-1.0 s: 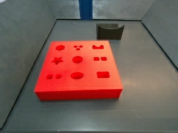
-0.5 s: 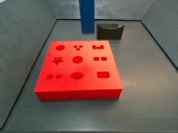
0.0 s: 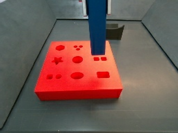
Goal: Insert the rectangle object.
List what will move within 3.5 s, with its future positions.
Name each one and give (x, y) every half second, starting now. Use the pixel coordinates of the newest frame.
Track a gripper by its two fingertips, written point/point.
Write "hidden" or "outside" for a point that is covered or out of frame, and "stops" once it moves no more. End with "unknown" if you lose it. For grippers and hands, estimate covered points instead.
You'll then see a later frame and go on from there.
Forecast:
blue rectangular peg: (98, 22) (106, 34) (111, 37) (110, 43) (110, 47) (107, 50) (106, 56) (108, 65)
gripper: (107, 12)/(87, 14) (114, 32)/(96, 33) (119, 40)/(102, 41) (116, 42)/(100, 44) (116, 47)/(100, 48) (114, 49)/(98, 49) (112, 54)/(97, 54) (115, 68)/(100, 68)

